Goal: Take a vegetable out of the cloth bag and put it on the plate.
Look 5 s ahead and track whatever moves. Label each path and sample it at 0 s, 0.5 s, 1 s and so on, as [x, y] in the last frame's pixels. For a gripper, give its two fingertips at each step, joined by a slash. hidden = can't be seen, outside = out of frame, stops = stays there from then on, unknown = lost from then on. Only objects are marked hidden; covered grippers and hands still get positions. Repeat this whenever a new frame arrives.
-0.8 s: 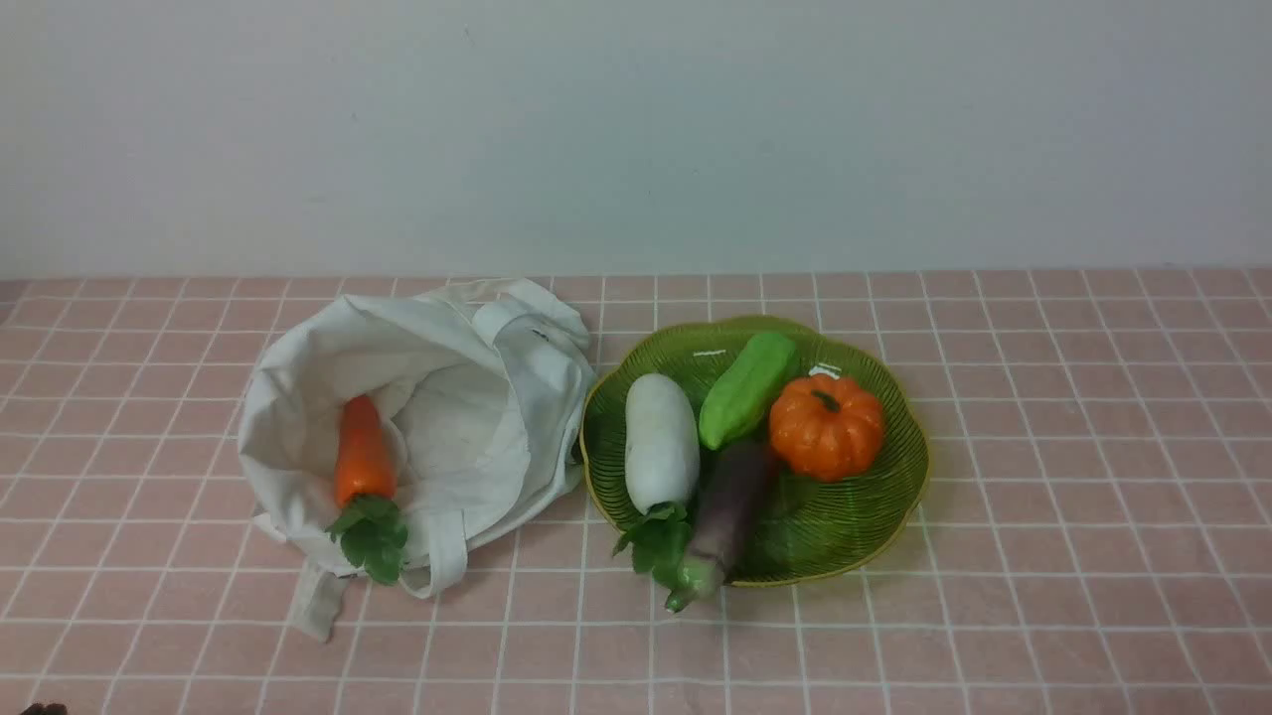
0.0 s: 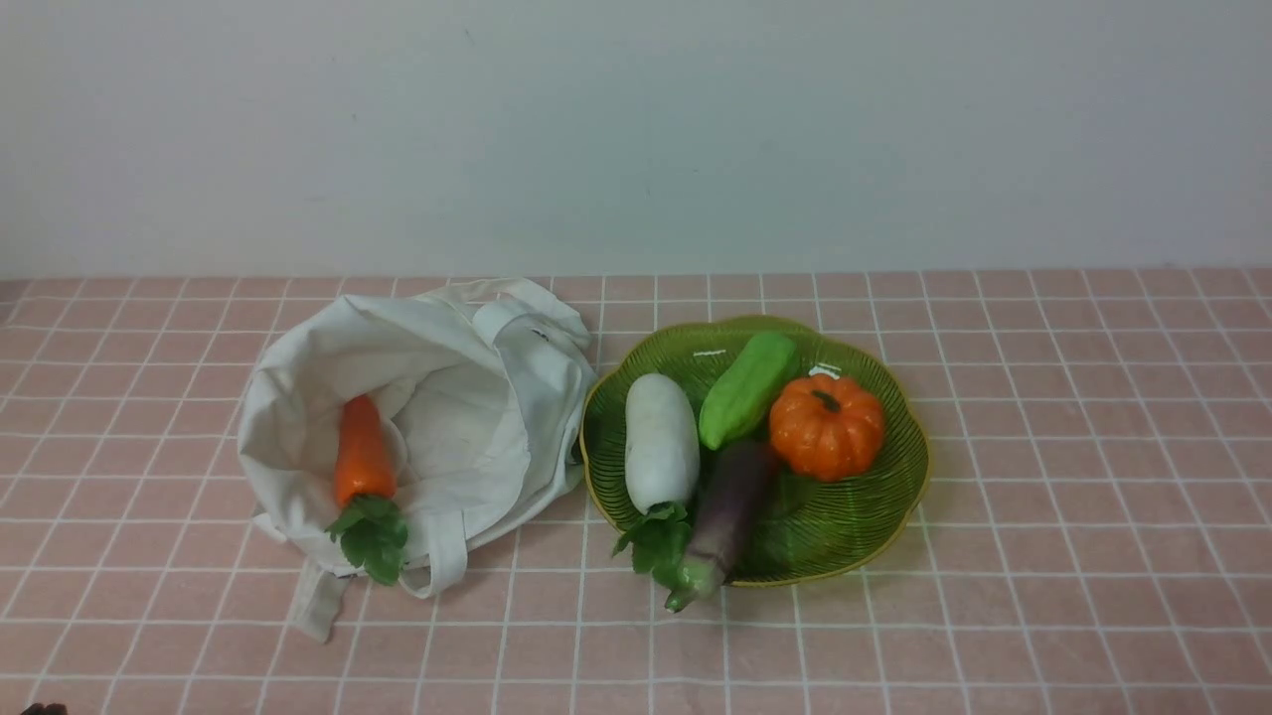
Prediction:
orange carrot with green leaves: [366, 483] [366, 483] [366, 483] [366, 483] [366, 483] [366, 483] [366, 483] [363, 484] [413, 478] [677, 432] [702, 460]
robot's left gripper: outside outside outside outside [109, 665]/[109, 665] [286, 553]/[326, 553] [333, 487]/[400, 492] [337, 520]/[387, 515] [374, 532]/[430, 537] [711, 452]/[757, 467] [673, 445]/[741, 466]

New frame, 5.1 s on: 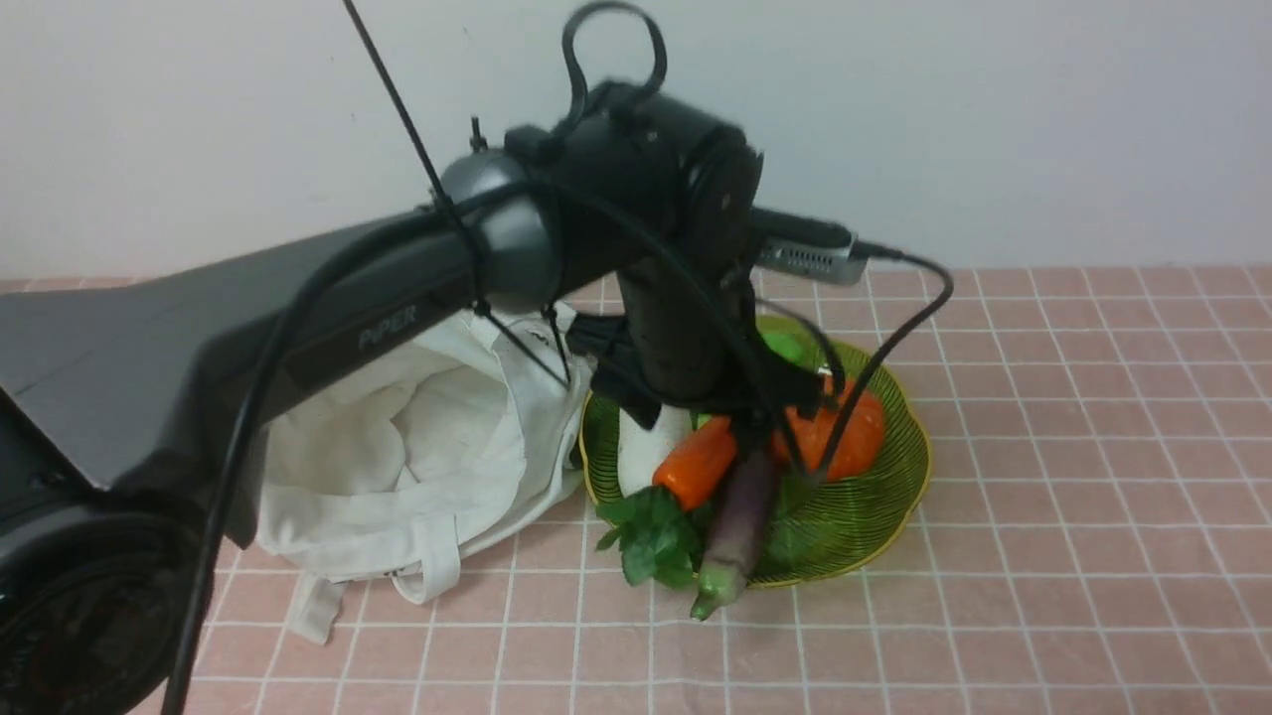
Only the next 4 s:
robot's left gripper: [663, 419]/[745, 443] [754, 212]/[760, 214] [602, 691]/[602, 691] outside [366, 559]/[366, 559] outside outside stops

